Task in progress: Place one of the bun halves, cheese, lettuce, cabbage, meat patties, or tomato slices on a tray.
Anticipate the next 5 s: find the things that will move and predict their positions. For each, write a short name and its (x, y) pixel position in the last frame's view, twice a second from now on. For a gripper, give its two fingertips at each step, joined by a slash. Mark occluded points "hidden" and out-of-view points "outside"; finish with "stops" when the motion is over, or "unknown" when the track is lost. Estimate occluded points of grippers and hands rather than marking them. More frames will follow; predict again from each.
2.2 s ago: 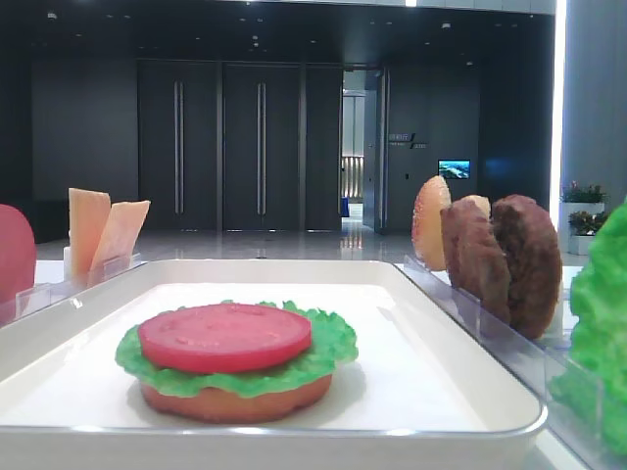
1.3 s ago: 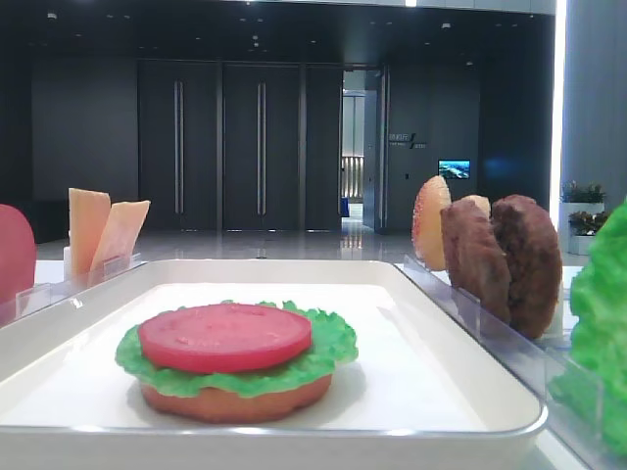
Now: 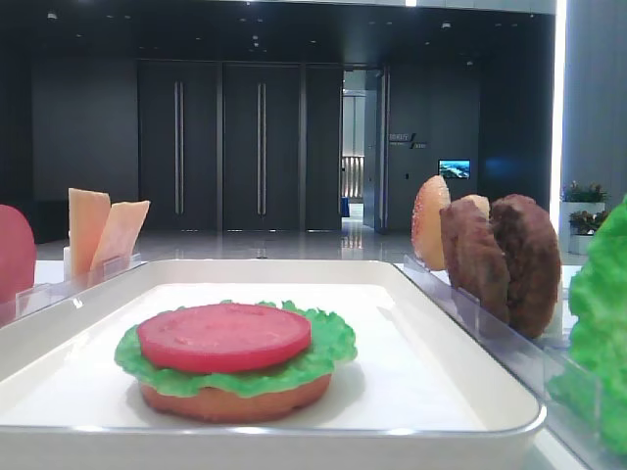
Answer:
robot's right gripper: outside outside outside (477, 20)/(563, 52) (418, 84)/(502, 115) (404, 142)/(484, 166) (420, 157)/(497, 175) (408, 147)/(485, 162) (390, 175)/(467, 181) (409, 196)/(485, 196) (405, 196)/(481, 197)

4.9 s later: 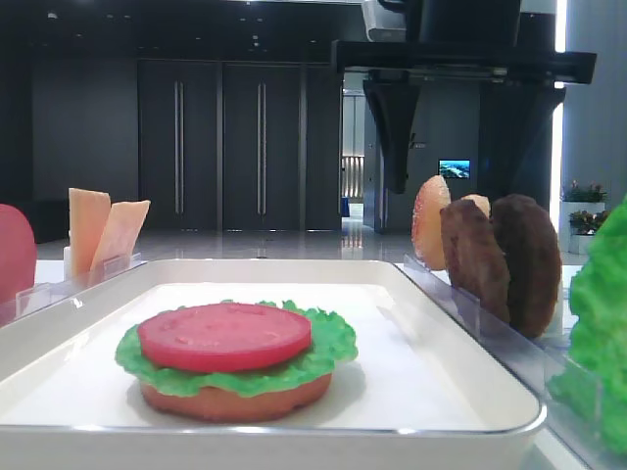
robot's right gripper: (409, 196)/(484, 196) (400, 196)/(476, 198) (398, 230)/(474, 231) (406, 231)/(471, 232) (425, 247)/(472, 245) (438, 247)/(465, 245) (444, 244)/(468, 242) (445, 198)/(467, 196) (437, 195)/(459, 195) stops

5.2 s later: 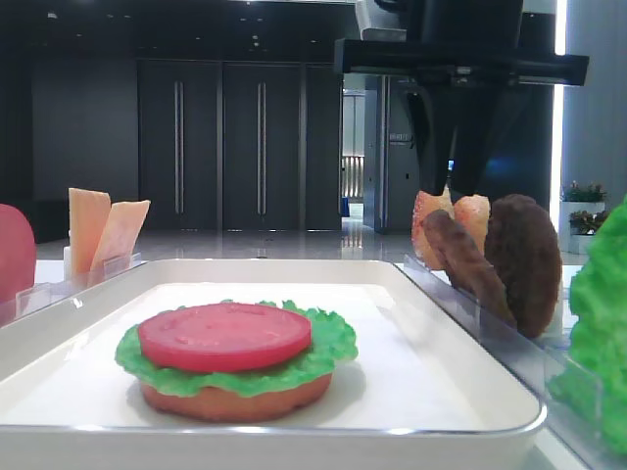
brown meat patty: (470, 269) (470, 269) (470, 269) (470, 269) (470, 269) (475, 269) (480, 268) stops
robot's right gripper: (435, 196)/(458, 196) (420, 197)/(460, 197) (389, 193)/(454, 196) (394, 248)/(460, 248) (412, 258)/(463, 254) (435, 257)/(460, 255) (453, 254)/(470, 252) (456, 252)/(472, 249) stops

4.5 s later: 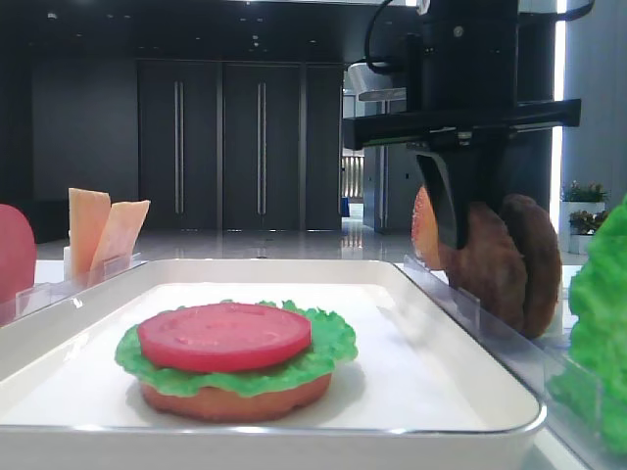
brown meat patty: (483, 267) (483, 267) (483, 265) (472, 201) (427, 92) (320, 64) (203, 120) (151, 198) (160, 229) (183, 238) (202, 236)
robot's right gripper: (458, 251)/(473, 249) (457, 251)/(473, 248) (456, 250)/(472, 248) (449, 196)/(466, 195) (425, 58)/(443, 62) outside (178, 85)/(201, 104) (148, 153)/(170, 168) (164, 200)/(185, 214) (188, 200)/(208, 215) (189, 193)/(209, 208)

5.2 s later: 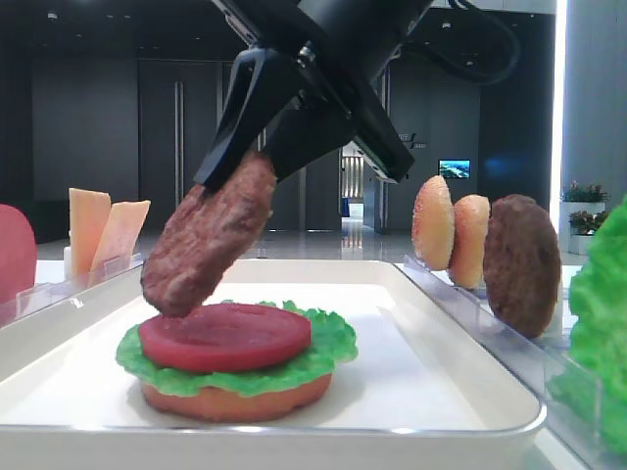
brown meat patty: (209, 233) (176, 213) (179, 200) (190, 214) (201, 229) (207, 239) (208, 251) (205, 264) (215, 280) (225, 302) (230, 314)
robot's right gripper: (204, 192)/(223, 207) (182, 174)/(199, 193) (187, 159)/(203, 181) (206, 169)/(222, 190) (211, 189)/(227, 211) (214, 196)/(230, 217) (214, 197)/(231, 219) (210, 219)/(227, 242) (204, 213)/(244, 262) (215, 230)/(277, 293) (251, 175)/(309, 223)

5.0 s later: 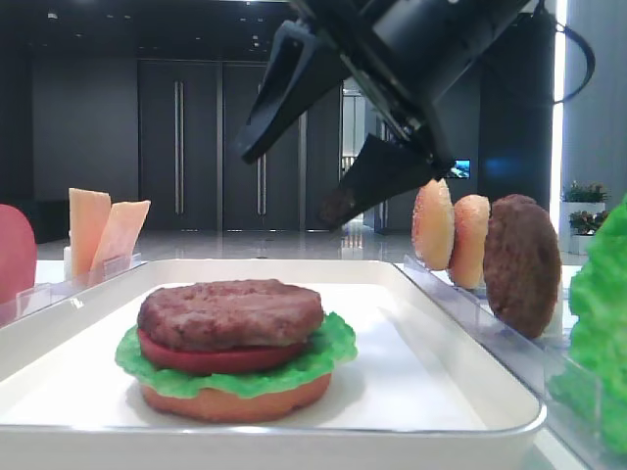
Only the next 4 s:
robot's right gripper: (251, 175)/(309, 223) (372, 67)/(423, 107) (598, 121)/outside outside outside stops

